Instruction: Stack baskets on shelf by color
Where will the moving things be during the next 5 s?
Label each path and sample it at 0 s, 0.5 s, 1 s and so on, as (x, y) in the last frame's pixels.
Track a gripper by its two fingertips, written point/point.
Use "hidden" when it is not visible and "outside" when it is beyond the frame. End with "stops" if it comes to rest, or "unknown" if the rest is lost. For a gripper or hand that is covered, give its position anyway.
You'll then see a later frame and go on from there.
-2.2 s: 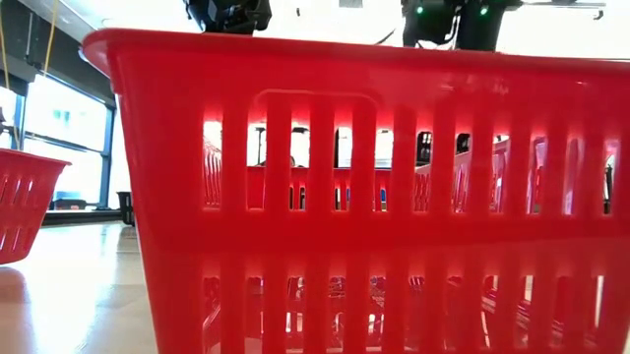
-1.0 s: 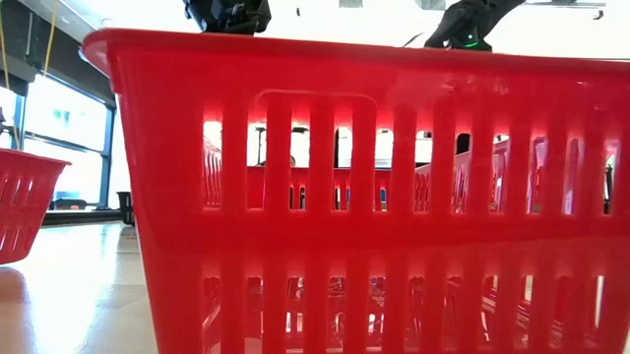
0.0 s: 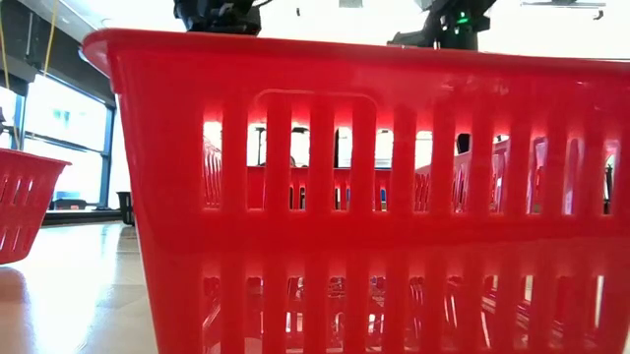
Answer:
red slotted plastic basket: (16, 206) (16, 206) (16, 206) (16, 206) (16, 206) (18, 206) (24, 206) (54, 129) (126, 39) (238, 53) (293, 75)
left gripper: (207, 96)/(234, 96) (167, 106)/(197, 106) (112, 123)/(148, 118) outside outside outside (2, 108)/(14, 100) (40, 57)/(52, 53) (132, 15)/(142, 15) (219, 41)/(227, 39) (262, 56)/(270, 54)
right gripper: (451, 157)/(471, 157) (445, 143)/(467, 145) (458, 118)/(484, 118) (470, 109)/(498, 109) (476, 103)/(506, 103) (471, 96)/(500, 97) (460, 77)/(487, 80) (407, 19)/(424, 28) outside outside (313, 2)/(330, 0)

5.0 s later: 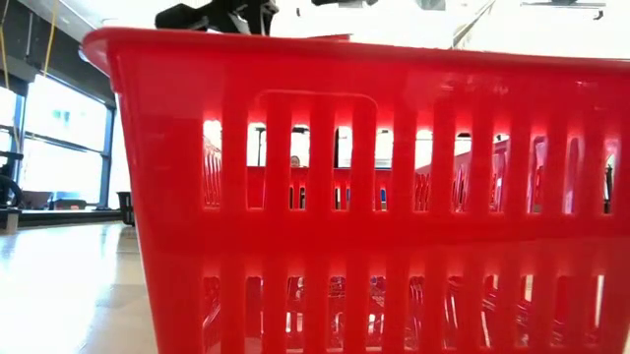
red slotted plastic basket: (293, 75) hidden hidden (360, 116) (384, 93) (414, 65) (454, 62) hidden hidden (488, 127) (488, 134)
left gripper: (262, 56)/(270, 54) (285, 62)/(293, 60) (289, 65)/(297, 63) (294, 70)/(307, 66) (286, 56)/(298, 51) (275, 38)/(285, 31) (280, 36)/(289, 26) (283, 36)/(292, 25) (282, 38)/(291, 29) stops
right gripper: (313, 2)/(330, 0) (337, 71)/(358, 79) (349, 90)/(368, 96) (370, 104)/(380, 106) (385, 86)/(393, 88) (399, 61)/(407, 63) (443, 55)/(451, 57) (484, 74)/(492, 76) (501, 107)/(509, 108) (499, 124)/(507, 125) (498, 134)/(507, 135)

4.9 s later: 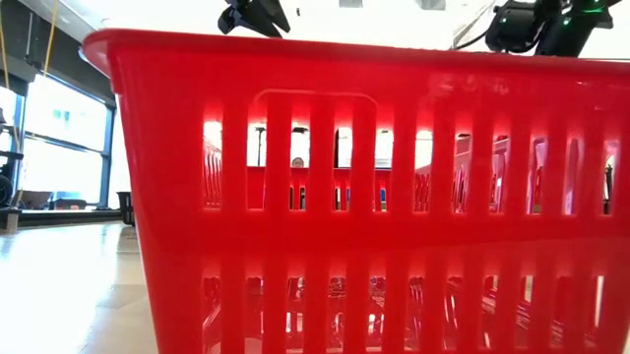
left gripper: (282, 39)/(289, 30) (282, 39)/(289, 30) (282, 39)/(289, 30) (282, 39)/(289, 30) (276, 43)/(285, 36) (231, 64)/(246, 61) (197, 88)/(217, 88) (179, 108)/(204, 108) (165, 133)/(190, 133) (156, 161)/(181, 161) (149, 184)/(172, 184)
right gripper: (498, 131)/(506, 132) (500, 148)/(510, 148) (497, 148)/(515, 148) (497, 138)/(518, 138) (497, 123)/(519, 123) (487, 106)/(510, 106) (472, 98)/(496, 98) (469, 99)/(493, 99) (464, 101)/(487, 101) (458, 104)/(482, 104) (452, 109)/(475, 109)

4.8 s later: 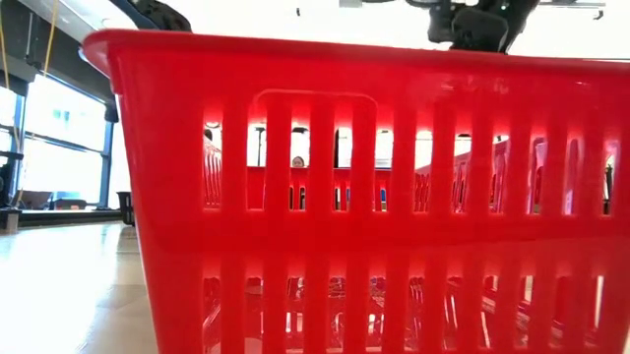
black slotted plastic basket: (141, 208) (141, 208) (144, 207) (149, 200) hidden (193, 123) hidden (228, 44) hidden hidden hidden
left gripper: (150, 177)/(175, 177) (148, 195)/(167, 195) (151, 202)/(159, 202) (155, 193)/(162, 193) (167, 162)/(175, 162) (187, 114)/(195, 114) (199, 69)/(207, 69) (212, 35)/(220, 32) (222, 59)/(230, 57) (230, 64)/(238, 62) (239, 70)/(246, 68)
right gripper: (455, 106)/(478, 106) (447, 113)/(471, 113) (443, 116)/(467, 116) (441, 116)/(465, 116) (431, 108)/(455, 110) (404, 77)/(423, 84) (374, 22)/(379, 13) outside outside outside (276, 74)/(297, 83)

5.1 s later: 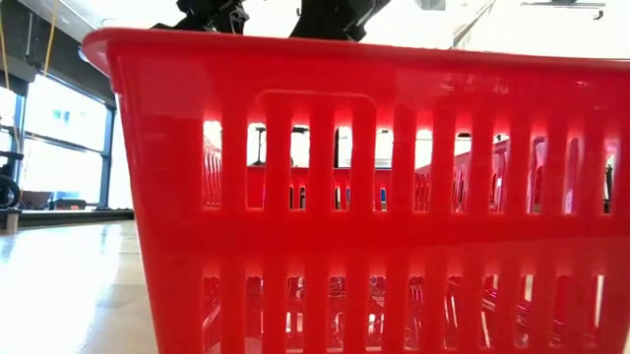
black slotted plastic basket: hidden hidden (285, 120) (316, 94) (354, 62) (389, 58) (423, 72) (441, 110) (445, 137) (445, 152) (445, 165)
left gripper: (240, 71)/(248, 69) (242, 72)/(250, 70) (244, 69)/(258, 64) (243, 64)/(262, 55) (242, 58)/(265, 45) (247, 54)/(271, 41) (258, 53)/(280, 40) stops
right gripper: (276, 74)/(297, 83) (285, 86)/(297, 91) (303, 103)/(311, 105) (329, 85)/(337, 87) (357, 58)/(365, 61) (387, 54)/(395, 56) (419, 65)/(427, 67) (446, 106)/(454, 108) (455, 135)/(463, 136) (456, 151)/(464, 152) (455, 160)/(464, 161)

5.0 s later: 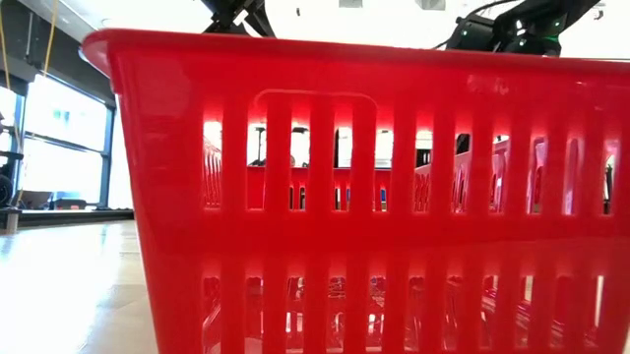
left gripper: (256, 54)/(278, 42) (256, 54)/(278, 42) (257, 54)/(279, 42) (271, 45)/(284, 32) (282, 34)/(289, 19) (285, 19)/(290, 2) (285, 11)/(287, 0) stops
right gripper: (455, 160)/(464, 161) (451, 162)/(467, 163) (453, 123)/(472, 126) (486, 107)/(508, 109) (531, 91)/(555, 94) (605, 84)/(628, 87) outside outside outside outside outside

